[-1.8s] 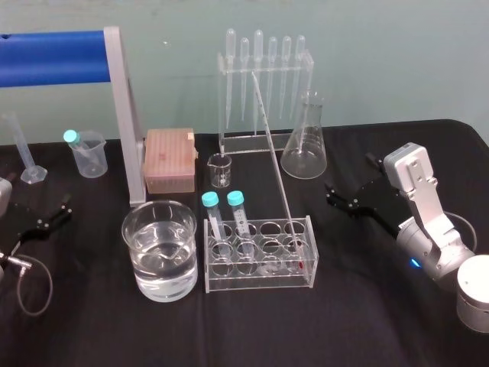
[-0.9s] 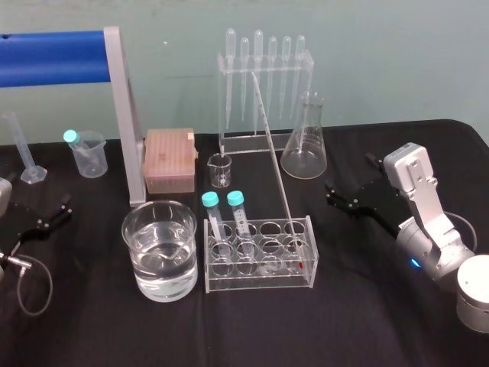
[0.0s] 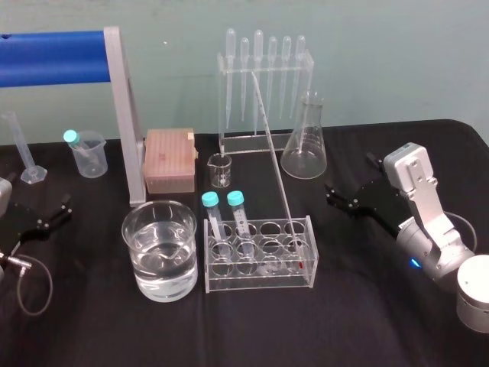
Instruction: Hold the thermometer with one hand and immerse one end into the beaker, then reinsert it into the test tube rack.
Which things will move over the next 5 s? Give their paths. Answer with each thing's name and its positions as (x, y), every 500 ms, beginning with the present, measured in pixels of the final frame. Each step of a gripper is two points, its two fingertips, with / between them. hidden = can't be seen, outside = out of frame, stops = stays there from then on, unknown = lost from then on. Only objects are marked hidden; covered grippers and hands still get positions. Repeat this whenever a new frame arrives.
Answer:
robot's right gripper: (326, 180)/(365, 157) (342, 136)/(386, 119) (315, 59)/(360, 49) (258, 82)/(300, 73) (237, 118)/(277, 106) (237, 121)/(276, 111) (235, 126)/(273, 116) (234, 126)/(273, 117) (239, 124)/(267, 118) (250, 123)/(260, 120) (255, 123)/(258, 122)

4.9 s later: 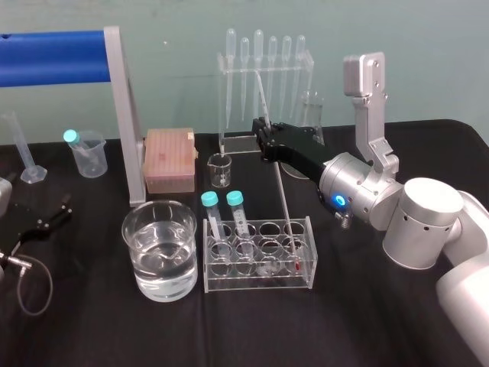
glass thermometer with red tip: (278, 171) (278, 137) (277, 104) (252, 80) (193, 86) (154, 115) (145, 139) (142, 154) (144, 158) stops
robot's right gripper: (255, 123)/(258, 122) (256, 119)/(259, 118) (265, 63)/(268, 62) (246, 1)/(249, 0) (164, 6)/(166, 4) (115, 75)/(116, 72) (114, 101)/(115, 98) (111, 121)/(113, 118) stops

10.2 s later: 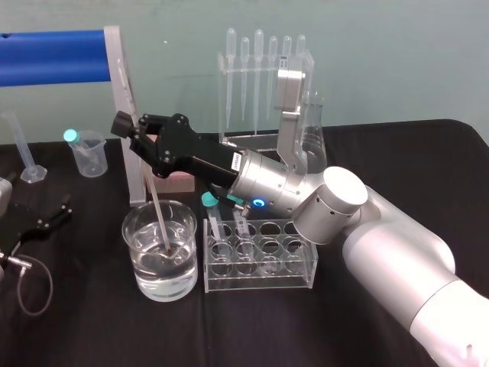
glass thermometer with red tip: (144, 158) (144, 158) (144, 158) (144, 156) (143, 142) (148, 93) (254, 68) (306, 94) (309, 121) (300, 135) (296, 147)
robot's right gripper: (113, 122)/(115, 119) (113, 122)/(115, 119) (113, 122)/(115, 119) (113, 122)/(115, 119) (111, 107)/(112, 104) (118, 35)/(120, 31) outside (298, 49)/(301, 46) (293, 79)/(295, 77) (284, 90)/(287, 88) (280, 104)/(282, 102)

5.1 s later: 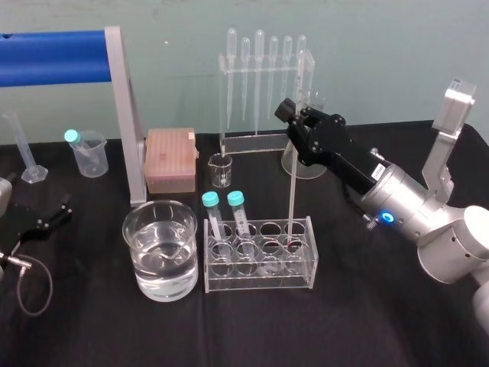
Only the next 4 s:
glass thermometer with red tip: (295, 149) (293, 159) (292, 167) (292, 167) (292, 167) (289, 168) (279, 170) (275, 171) (275, 171)
robot's right gripper: (279, 106)/(281, 104) (276, 118)/(278, 117) (275, 124)/(277, 123) (275, 124)/(277, 123) (272, 125)/(277, 121) (263, 128)/(281, 115) (260, 131)/(286, 113) (270, 124)/(298, 107) (348, 122)/(390, 113)

